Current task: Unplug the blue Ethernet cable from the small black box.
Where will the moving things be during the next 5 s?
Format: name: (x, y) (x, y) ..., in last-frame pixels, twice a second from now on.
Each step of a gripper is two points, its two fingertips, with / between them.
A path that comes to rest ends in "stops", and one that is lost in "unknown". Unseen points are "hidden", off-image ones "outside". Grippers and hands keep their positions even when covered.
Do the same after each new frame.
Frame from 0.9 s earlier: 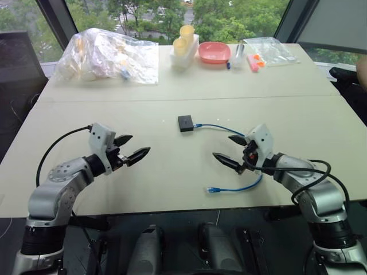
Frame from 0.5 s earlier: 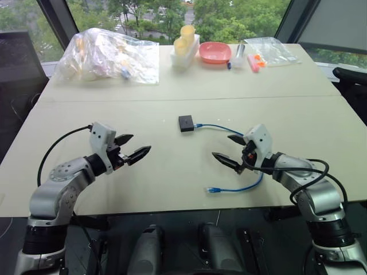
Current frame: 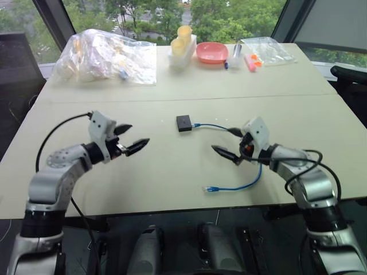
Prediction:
small black box: (185, 123) (185, 123) (183, 117) (184, 91) (181, 92) (178, 95) (171, 94) (168, 95) (168, 95) (167, 96) (159, 97)
blue Ethernet cable: (235, 158) (235, 158) (232, 157) (228, 145) (227, 145) (226, 146) (222, 145) (223, 142) (225, 141) (228, 139) (241, 136)
left gripper: (132, 125)/(150, 139) (128, 109)/(141, 128) (129, 114)/(144, 130) (147, 101)/(158, 110) (173, 88)/(180, 93) (174, 90)/(178, 93) (171, 91)/(173, 91) (169, 92)/(171, 91) (170, 92)/(172, 90) (169, 92)/(171, 89) (161, 94)/(163, 92)
right gripper: (226, 129)/(211, 146) (205, 112)/(194, 129) (193, 121)/(192, 125) (196, 97)/(194, 100) (194, 98)/(191, 104) (197, 100)/(191, 114) (202, 102)/(189, 114) (182, 105)/(178, 102) (179, 101)/(177, 97) (180, 101)/(178, 98) (202, 97)/(201, 94)

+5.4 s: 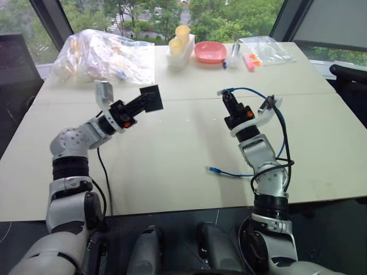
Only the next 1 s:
small black box: (151, 99) (183, 105) (189, 119)
blue Ethernet cable: (253, 133) (255, 150) (254, 152)
left gripper: (153, 96)/(155, 94) (180, 101)/(188, 106) (189, 111)/(199, 117)
right gripper: (224, 94)/(224, 91) (232, 114)/(226, 112) (230, 121)/(215, 121)

